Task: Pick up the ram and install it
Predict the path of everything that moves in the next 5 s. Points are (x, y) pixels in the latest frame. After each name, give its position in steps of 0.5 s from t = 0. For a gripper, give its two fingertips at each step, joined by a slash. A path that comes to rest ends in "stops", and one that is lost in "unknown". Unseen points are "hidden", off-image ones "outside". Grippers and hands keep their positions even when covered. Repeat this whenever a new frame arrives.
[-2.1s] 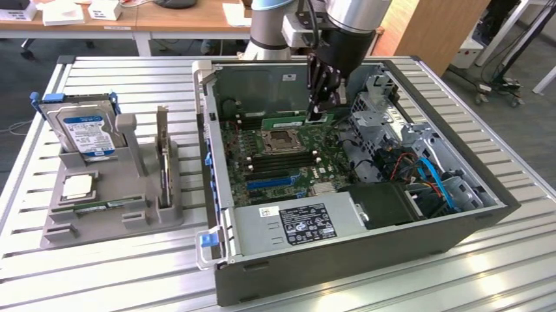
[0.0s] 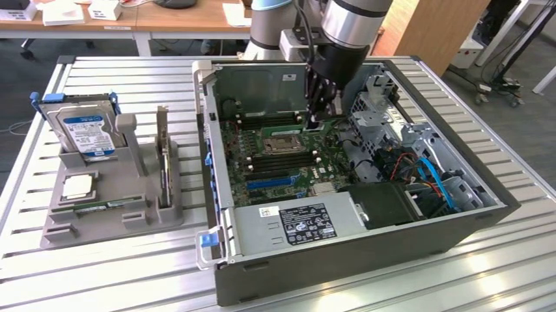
green RAM stick: (295, 130) (295, 132) (294, 134) (293, 136) (293, 138) (293, 140) (293, 142) stops
gripper: (309, 125)/(309, 126) (308, 128)/(309, 128) (308, 130)/(308, 130) (307, 132)/(307, 133) (307, 134)/(307, 134) (306, 135)/(306, 136) (306, 137)/(306, 138) stops

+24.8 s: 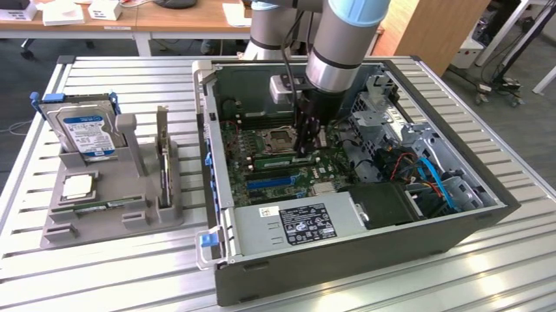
gripper: (298, 150)/(300, 156) (300, 145)/(302, 151) (301, 140)/(303, 146) (303, 134)/(305, 140) (304, 129)/(307, 135) (305, 128)/(307, 134) stops

